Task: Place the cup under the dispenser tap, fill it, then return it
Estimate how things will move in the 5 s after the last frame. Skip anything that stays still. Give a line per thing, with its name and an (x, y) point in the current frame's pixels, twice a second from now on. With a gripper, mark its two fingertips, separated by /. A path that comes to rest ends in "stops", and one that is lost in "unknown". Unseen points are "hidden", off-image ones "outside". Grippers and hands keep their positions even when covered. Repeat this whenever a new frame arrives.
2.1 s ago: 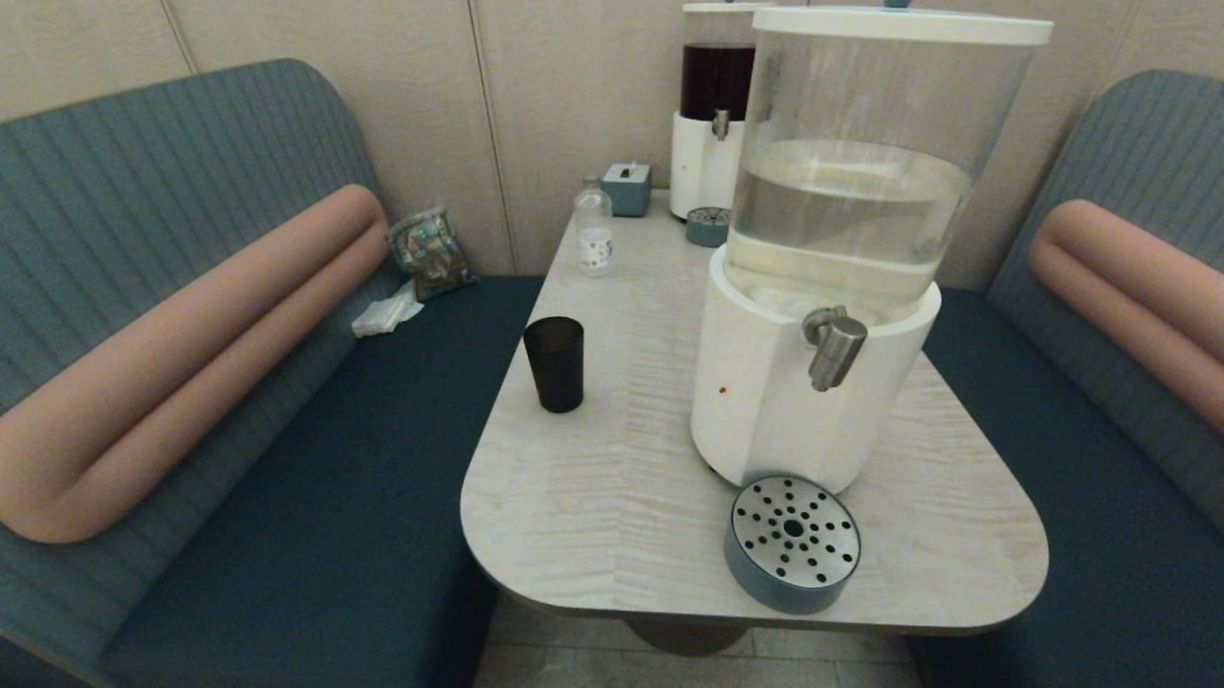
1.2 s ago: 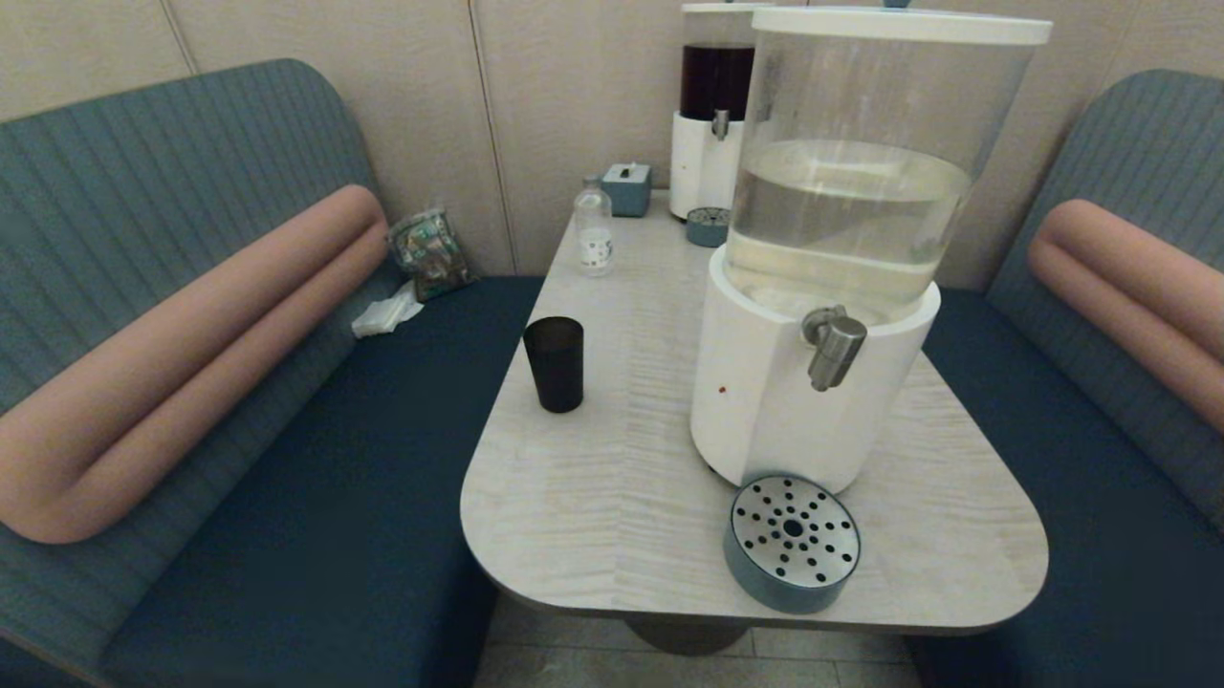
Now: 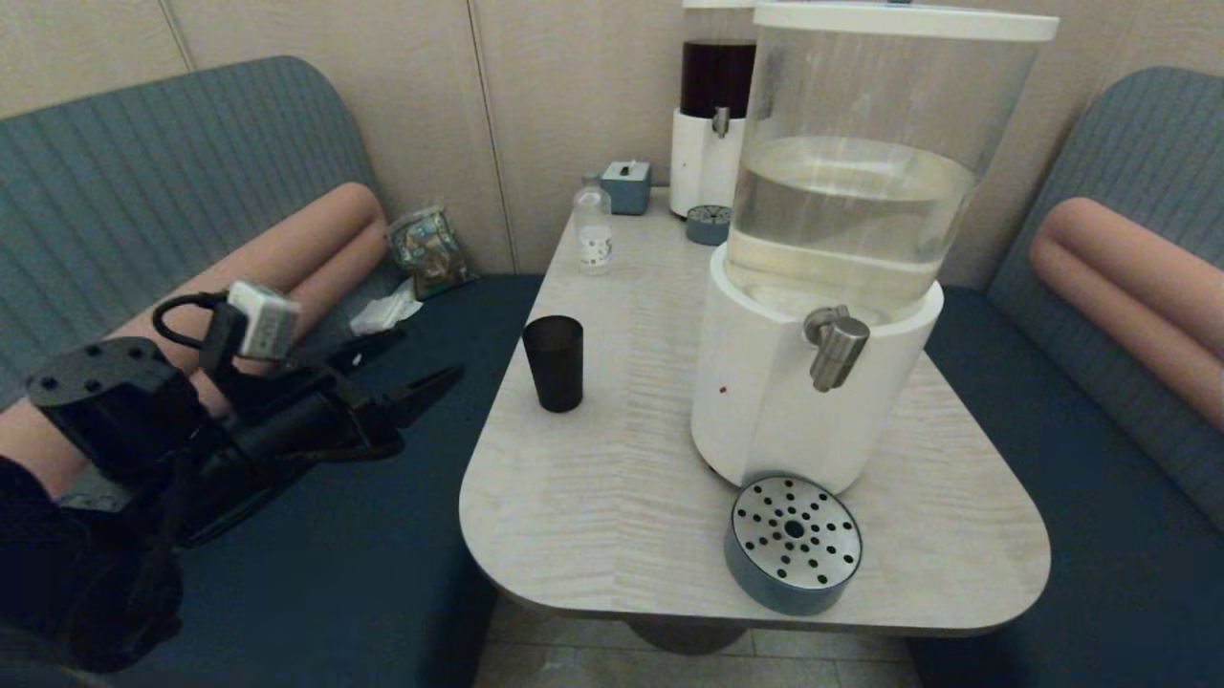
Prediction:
black plastic cup: (557, 363) (557, 363) (557, 363) (557, 363) (557, 363) (557, 363) (547, 378) (548, 390) (599, 390) (688, 428) (734, 456)
robot's left gripper: (400, 331)/(456, 362) (456, 360)/(507, 391) (502, 351)/(551, 384) (516, 340)/(563, 371) (547, 325)/(591, 355) (558, 329)/(585, 346) (553, 356)/(579, 372) (553, 352)/(581, 369) (606, 344)/(637, 367) (705, 375)/(743, 409) (740, 404)/(779, 439)

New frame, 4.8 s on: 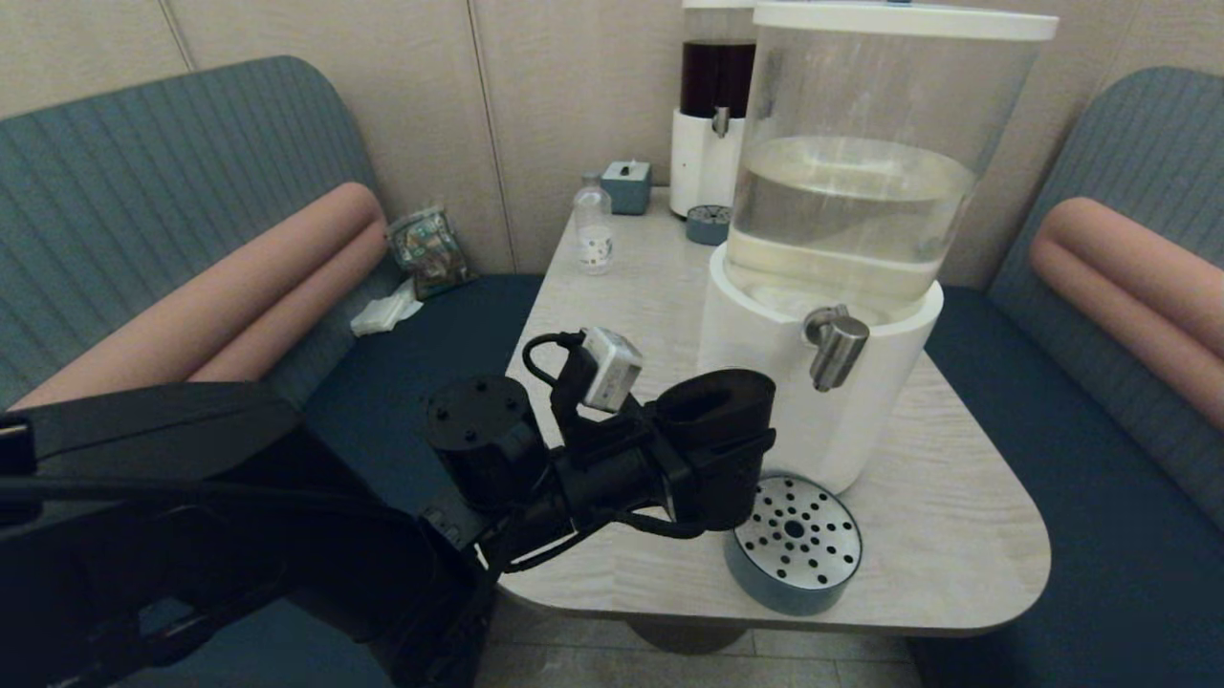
black plastic cup: (719, 449) (757, 465) (786, 487) (791, 487) (796, 487) (804, 493) (808, 498) stops
robot's left gripper: (729, 394)/(768, 429) (765, 410)/(805, 445) (796, 435)/(835, 471) (799, 435)/(838, 472) (789, 427)/(850, 483) (789, 427)/(860, 493) (796, 443)/(873, 517) (780, 467)/(856, 546) (766, 476)/(845, 562) (728, 504)/(808, 608) (533, 415)/(567, 455)

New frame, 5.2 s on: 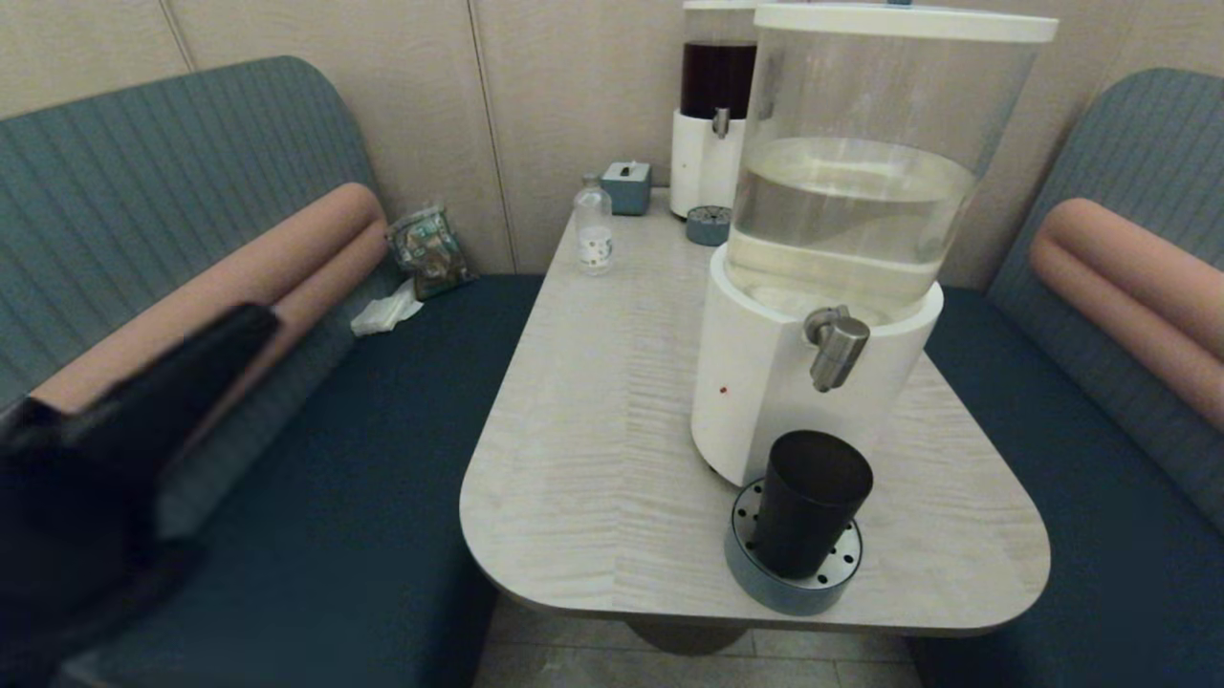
robot's left gripper: (258, 317)/(259, 318) outside outside outside stops
robot's right gripper: outside outside outside (1041, 603)/(1042, 601) outside outside (1108, 280)/(1109, 280) (1011, 265)/(1012, 266) (978, 308)/(979, 309) (945, 326)/(946, 327) (916, 322)/(917, 323)

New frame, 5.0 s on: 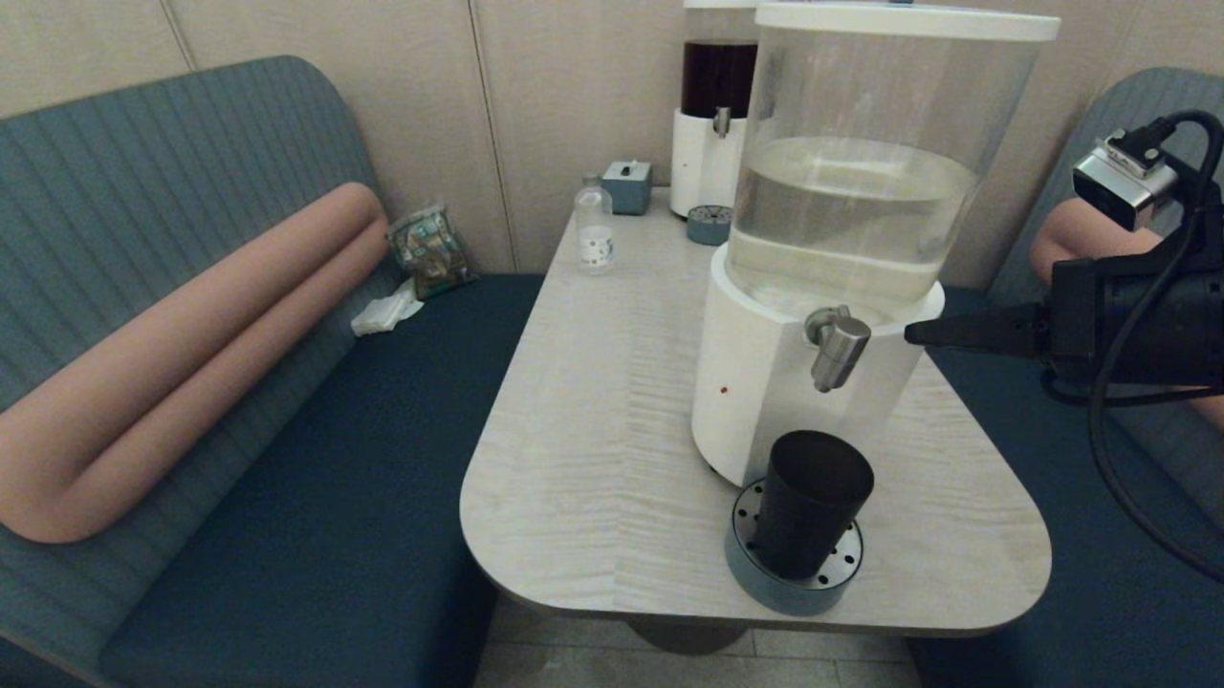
robot's right gripper: (916, 322)/(917, 323) (898, 310)/(899, 311) (882, 320)/(883, 321) (872, 311)/(873, 312) (871, 309)/(872, 310) (872, 306)/(872, 307) (869, 310)/(870, 310) (858, 313)/(859, 314) (849, 312)/(850, 312) (838, 309)/(838, 310) (826, 313)/(827, 313)

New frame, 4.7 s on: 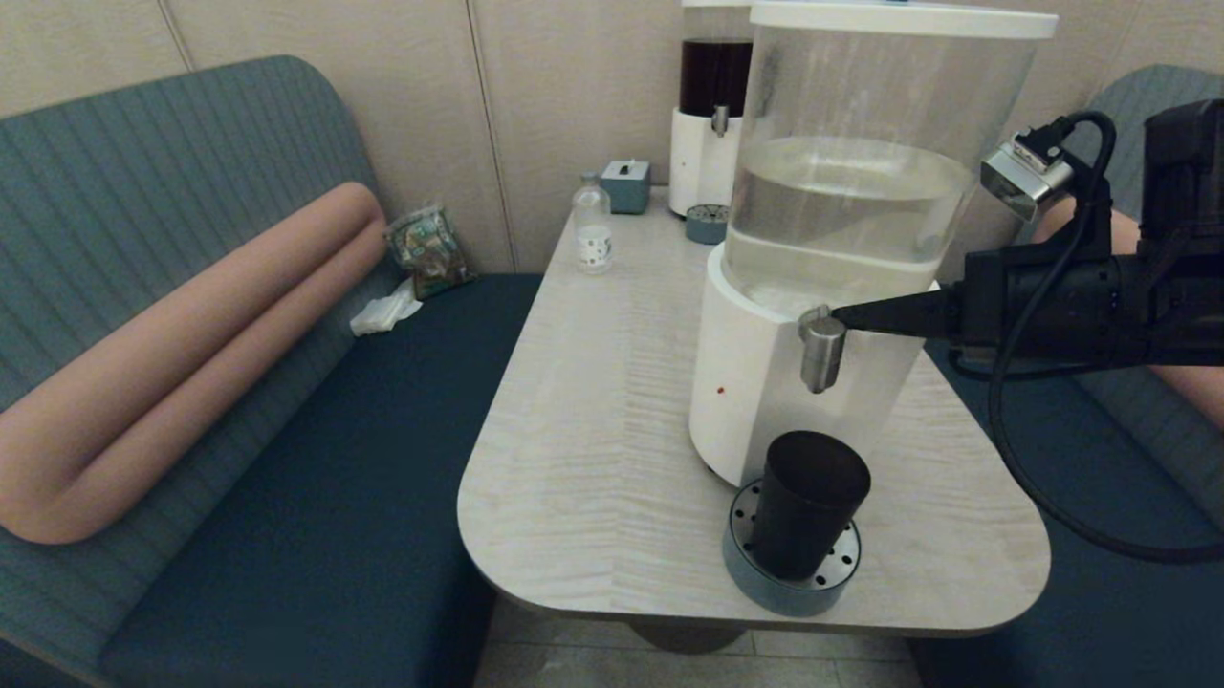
robot's right gripper: (832, 311)/(832, 312) (825, 314)/(826, 314) (828, 322)/(829, 323) (835, 319)/(836, 319) (845, 311)/(846, 311) (834, 315)/(835, 315) (820, 319)/(821, 318) (807, 311)/(808, 311) (813, 314)/(814, 314) stops

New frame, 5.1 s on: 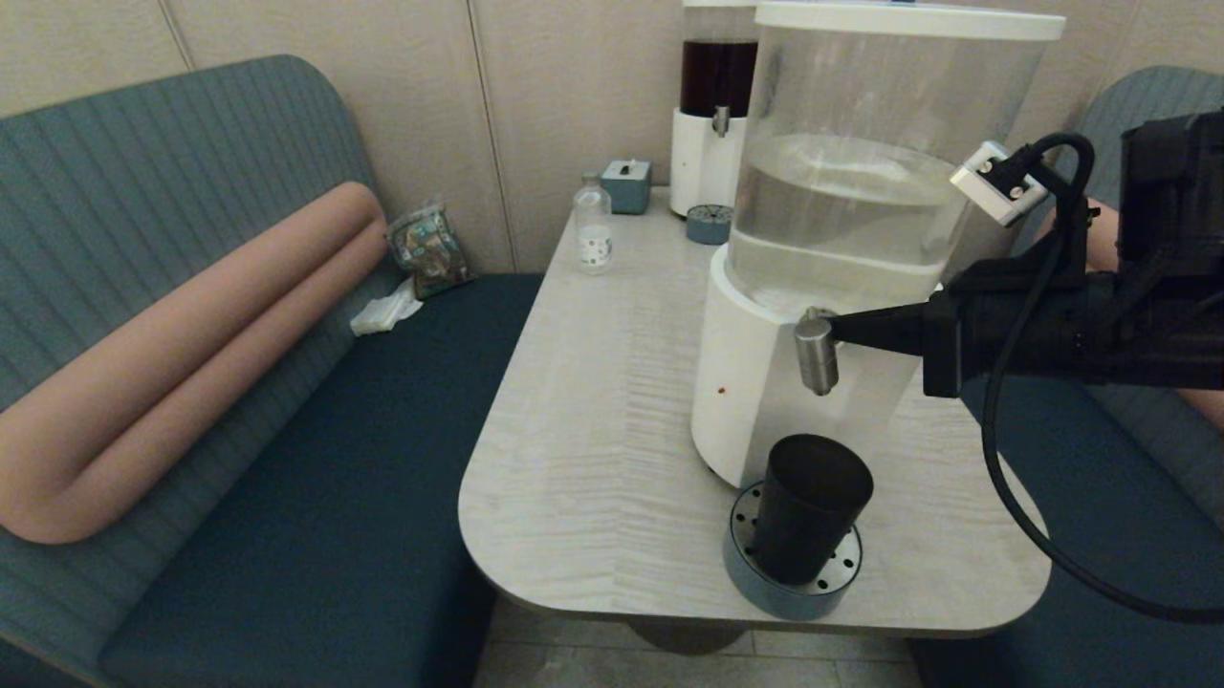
robot's right gripper: (819, 321)/(820, 320) (827, 313)/(828, 312) (845, 311)/(846, 310) (841, 299)/(843, 298) (826, 304)/(828, 303) (816, 303)/(818, 302) (806, 304)/(807, 303) (801, 308)/(802, 307) (799, 312)/(800, 311) (795, 314)/(796, 313) (806, 310)/(807, 309)

